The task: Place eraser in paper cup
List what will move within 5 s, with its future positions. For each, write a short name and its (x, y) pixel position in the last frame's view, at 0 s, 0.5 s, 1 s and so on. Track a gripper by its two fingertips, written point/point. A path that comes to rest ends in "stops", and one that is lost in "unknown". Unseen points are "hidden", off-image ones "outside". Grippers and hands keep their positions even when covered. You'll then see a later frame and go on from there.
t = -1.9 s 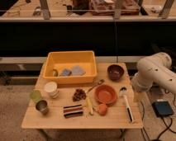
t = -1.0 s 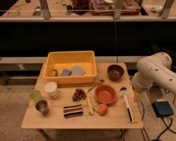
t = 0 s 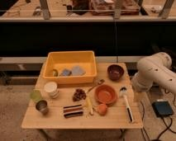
robot gripper: (136, 102)/(132, 89) (136, 102)/(132, 89) (133, 101)/(129, 89) (125, 99)/(121, 87) (115, 97)/(111, 85) (94, 97)/(91, 85) (85, 99)/(82, 87) (85, 103)/(82, 91) (84, 116)/(79, 101) (78, 119)/(75, 105) (78, 121)/(75, 106)

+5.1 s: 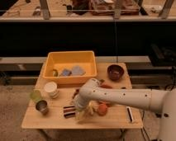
striped eraser: (73, 111) (73, 111) (72, 113) (71, 114) (66, 105) (57, 93) (55, 90) (55, 84) (53, 81) (50, 81) (48, 82)
robot gripper: (78, 121)/(75, 106) (79, 122)/(76, 107) (77, 119)/(75, 107) (76, 119)/(74, 108) (71, 110)/(69, 99) (63, 98)/(61, 86) (62, 95)/(59, 83) (60, 89)/(57, 78) (57, 86)/(55, 76) (55, 86)/(53, 76) (54, 87)/(51, 77)

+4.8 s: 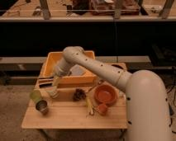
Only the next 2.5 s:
robot gripper: (54, 87)/(51, 77) (54, 88)/(52, 78) (54, 88)/(52, 78) (54, 88)/(52, 78) (55, 90)/(51, 77) (55, 92)/(51, 76)

